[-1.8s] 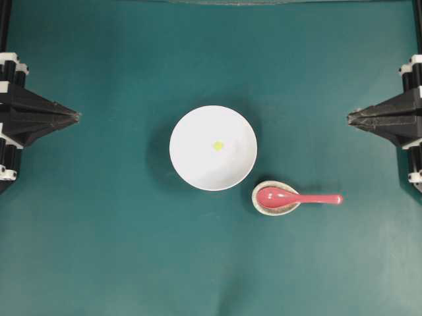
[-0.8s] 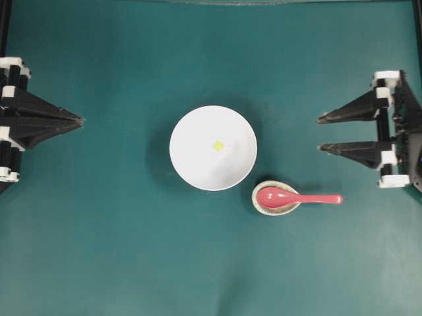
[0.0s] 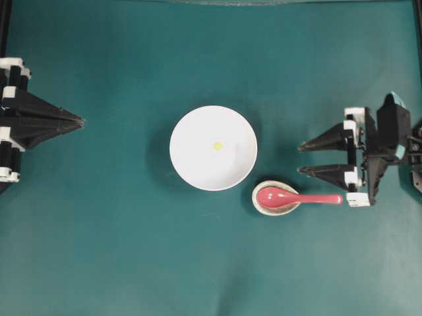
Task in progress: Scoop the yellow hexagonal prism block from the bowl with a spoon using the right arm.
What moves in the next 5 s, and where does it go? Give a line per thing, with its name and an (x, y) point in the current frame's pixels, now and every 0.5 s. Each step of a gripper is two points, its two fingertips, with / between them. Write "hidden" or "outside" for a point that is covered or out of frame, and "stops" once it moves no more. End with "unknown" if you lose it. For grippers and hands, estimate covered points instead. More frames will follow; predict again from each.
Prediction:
robot's right gripper: (304, 179)/(305, 142) (308, 203)/(306, 165) (304, 217)/(302, 181) (306, 214)/(305, 178) (307, 215)/(306, 180) (307, 214)/(306, 183) (307, 214)/(306, 183) (307, 203)/(306, 191) (309, 203)/(309, 191) (310, 216)/(308, 180) (310, 217)/(308, 182)

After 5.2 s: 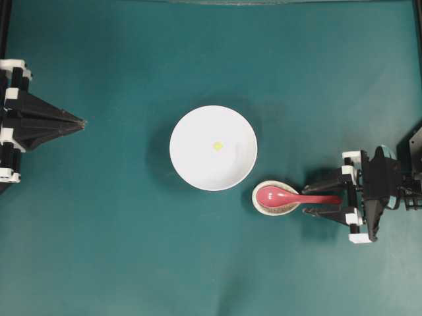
red soup spoon: (297, 198) (297, 198) (296, 199) (296, 199) (298, 193) (287, 174) (265, 154) (252, 138) (250, 134) (250, 137) (249, 142)
robot's right gripper: (310, 218)/(308, 183) (306, 219)/(305, 184) (306, 218)/(304, 185) (306, 212)/(305, 189) (312, 207)/(311, 184) (297, 189)/(296, 164) (278, 166)/(278, 141) (260, 147)/(261, 124) (254, 146)/(256, 123) (257, 144)/(261, 122) (257, 153)/(260, 131)

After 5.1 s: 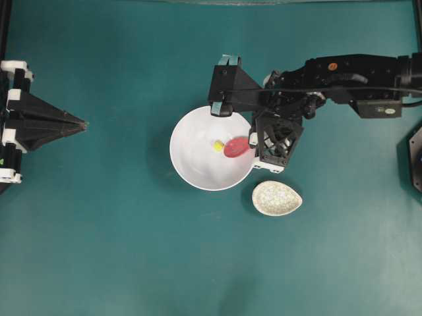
red soup spoon: (249, 143) (235, 144) (221, 142) (214, 140) (212, 138) (212, 136) (217, 132) (219, 130) (217, 128) (215, 126) (219, 124)
yellow hexagonal block: (218, 145) (205, 149) (191, 147) (185, 145) (184, 144) (183, 141) (181, 136) (180, 136) (180, 132) (180, 129) (186, 125)
robot's right gripper: (254, 153)/(257, 131) (238, 154)/(241, 132) (220, 151)/(223, 128) (214, 148)/(217, 126) (208, 146)/(212, 123) (211, 144)/(214, 121) (217, 138)/(222, 115) (218, 141)/(222, 118) (212, 142)/(216, 118) (210, 142)/(213, 118) (226, 133)/(229, 108)

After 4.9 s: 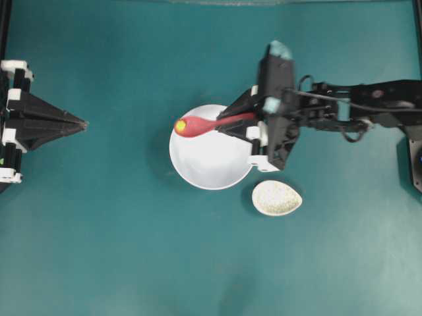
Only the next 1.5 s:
red soup spoon: (213, 124) (234, 123) (241, 121) (247, 120)
yellow hexagonal block: (180, 126) (203, 123) (210, 122) (215, 121)
robot's right gripper: (219, 135)/(223, 111) (247, 136)/(249, 108) (254, 135)/(256, 108) (258, 135)/(260, 107)

